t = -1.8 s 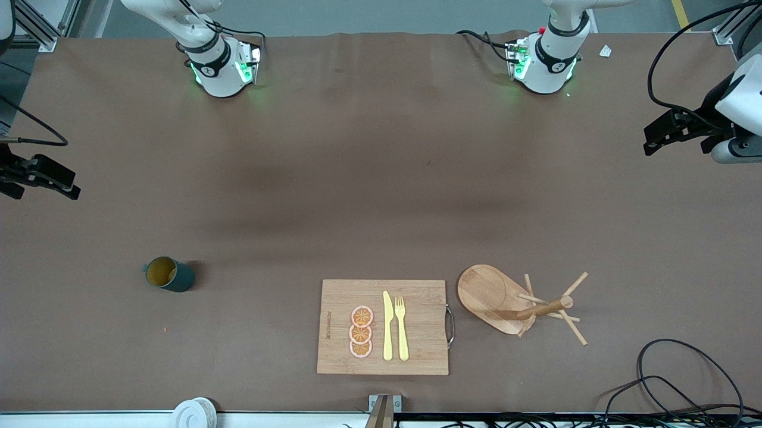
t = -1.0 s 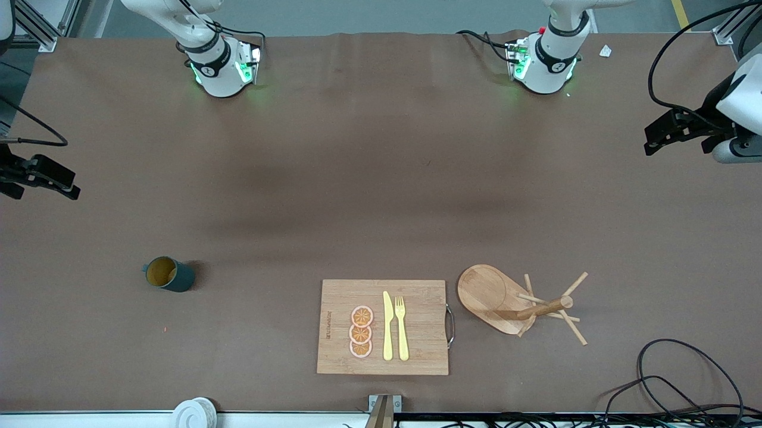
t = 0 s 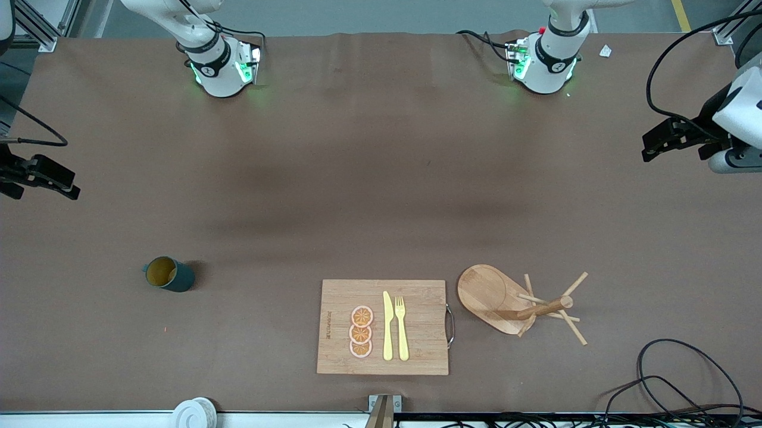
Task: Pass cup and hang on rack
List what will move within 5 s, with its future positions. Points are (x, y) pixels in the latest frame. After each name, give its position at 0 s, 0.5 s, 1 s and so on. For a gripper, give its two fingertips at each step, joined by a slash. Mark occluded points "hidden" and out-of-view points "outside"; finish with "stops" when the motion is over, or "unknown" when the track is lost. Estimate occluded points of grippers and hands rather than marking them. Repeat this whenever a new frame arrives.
dark teal cup: (169, 275) (169, 275) (169, 275) (170, 275) (177, 275) (213, 274) (249, 274) (292, 270) (349, 259) (405, 249) (421, 245)
robot's left gripper: (646, 158)/(697, 156) (648, 162)/(700, 160) (652, 162)/(704, 159) (652, 162)/(704, 159) (652, 165)/(704, 163) (651, 168)/(703, 165) (646, 172)/(698, 171) (646, 174)/(697, 173) (649, 174)/(701, 173) (649, 176)/(702, 176) (643, 178)/(695, 179)
robot's right gripper: (22, 194)/(75, 195) (22, 194)/(75, 195) (67, 231)/(112, 232) (119, 275)/(157, 275) (155, 276)/(187, 277) (171, 273)/(184, 273) (199, 286)/(200, 286) (326, 257)/(328, 257) (417, 244)/(418, 245) (419, 241)/(431, 244) (345, 260)/(380, 269)

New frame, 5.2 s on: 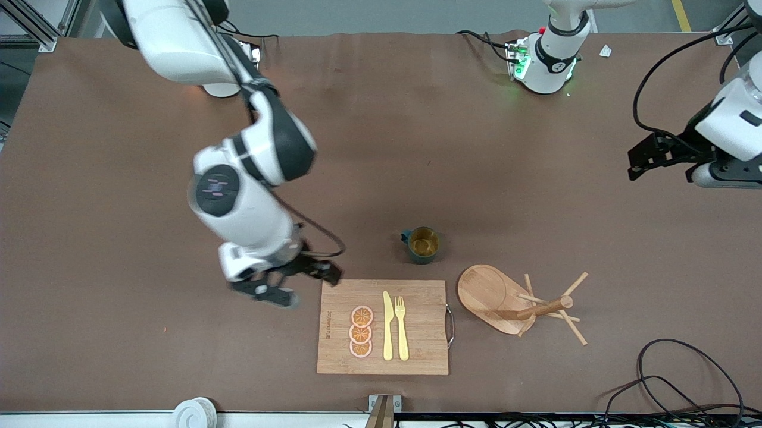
dark teal cup: (421, 245) (421, 245) (421, 245) (421, 245) (421, 245) (421, 245) (421, 245) (424, 247) (428, 250) (435, 252) (443, 253)
robot's left gripper: (631, 176)/(684, 178) (573, 171)/(623, 170) (488, 193)/(530, 178) (425, 217)/(456, 197) (395, 227)/(421, 211) (393, 237)/(414, 219) (399, 239)/(415, 226) (406, 237)/(411, 233) (406, 243)/(412, 238) (412, 245)/(417, 239) (423, 243)/(428, 237)
robot's right gripper: (294, 273)/(331, 283) (134, 278)/(180, 286) (26, 247)/(77, 251) (7, 201)/(59, 205) stops

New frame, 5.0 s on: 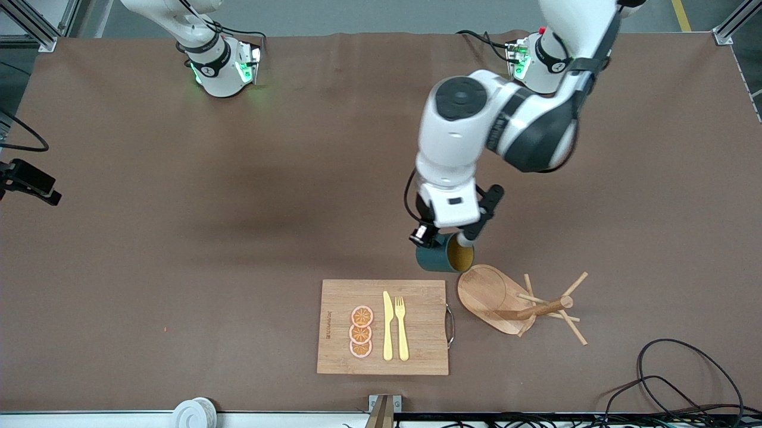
dark teal cup: (444, 253) (453, 263) (458, 272) (465, 281) (475, 293) (495, 295) (512, 295) (520, 298) stops
robot's left gripper: (424, 245)/(429, 238) (443, 256)/(446, 248) (461, 267)/(462, 257) (471, 279)/(471, 269) (481, 293)/(480, 283) (509, 292)/(508, 283) (527, 294)/(525, 285) (535, 298)/(534, 289) (536, 300)/(534, 291) (550, 315)/(542, 278) (569, 296)/(568, 258)

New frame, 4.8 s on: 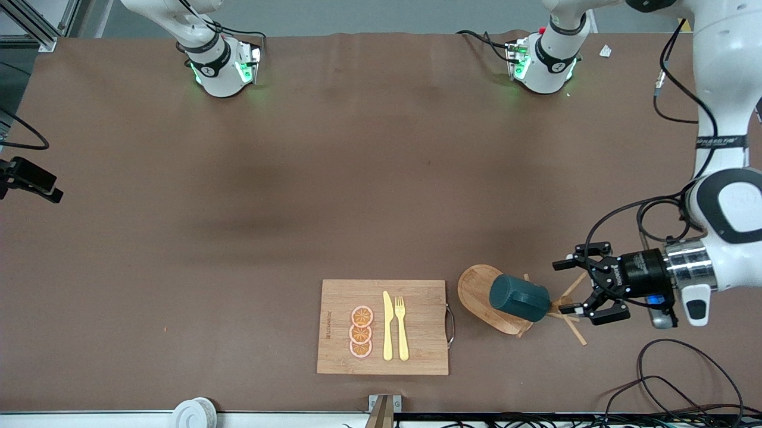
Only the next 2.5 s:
robot's left gripper: (561, 309)/(555, 268) (571, 278)/(581, 244) (607, 243)/(645, 223) (643, 197)/(693, 188) (660, 150)/(715, 143) (654, 141)/(708, 136)

